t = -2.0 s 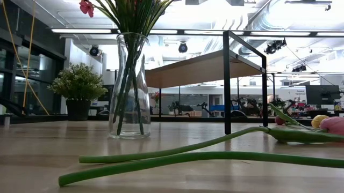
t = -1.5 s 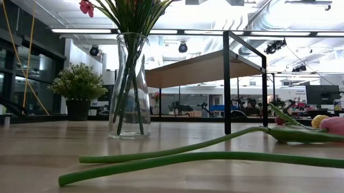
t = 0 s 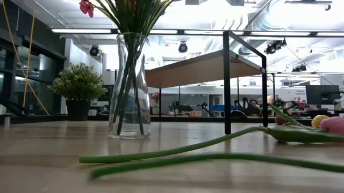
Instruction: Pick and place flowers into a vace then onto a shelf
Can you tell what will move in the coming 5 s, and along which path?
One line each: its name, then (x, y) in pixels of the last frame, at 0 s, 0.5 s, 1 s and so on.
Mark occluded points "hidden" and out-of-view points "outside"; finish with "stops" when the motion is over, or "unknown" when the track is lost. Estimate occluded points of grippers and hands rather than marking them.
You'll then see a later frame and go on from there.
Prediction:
flower with long green stem: (226, 157) (256, 142) (259, 133) (256, 97) (254, 63) hidden hidden hidden hidden hidden hidden

